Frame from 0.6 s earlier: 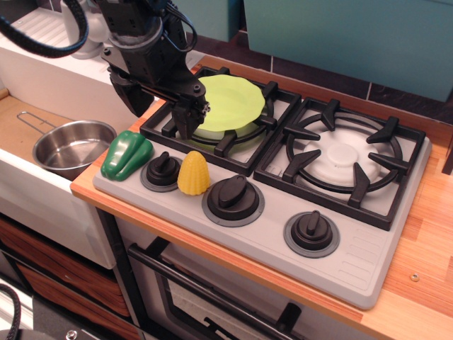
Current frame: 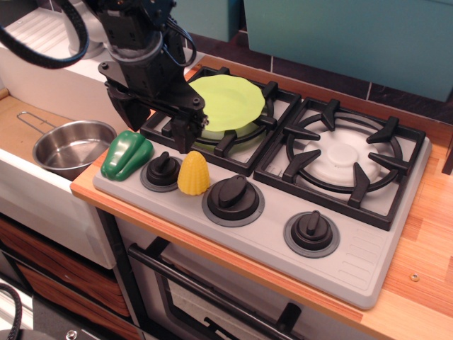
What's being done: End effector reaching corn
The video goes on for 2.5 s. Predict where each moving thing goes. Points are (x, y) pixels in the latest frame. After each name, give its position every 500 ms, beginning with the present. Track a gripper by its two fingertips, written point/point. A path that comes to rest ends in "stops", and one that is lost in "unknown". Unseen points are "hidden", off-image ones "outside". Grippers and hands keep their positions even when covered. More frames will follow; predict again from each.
black robot gripper: (135, 130)/(183, 154) (152, 139)/(204, 162) (157, 140)/(210, 164) (161, 142)/(212, 166) (163, 152)/(215, 176) (167, 164)/(217, 189)

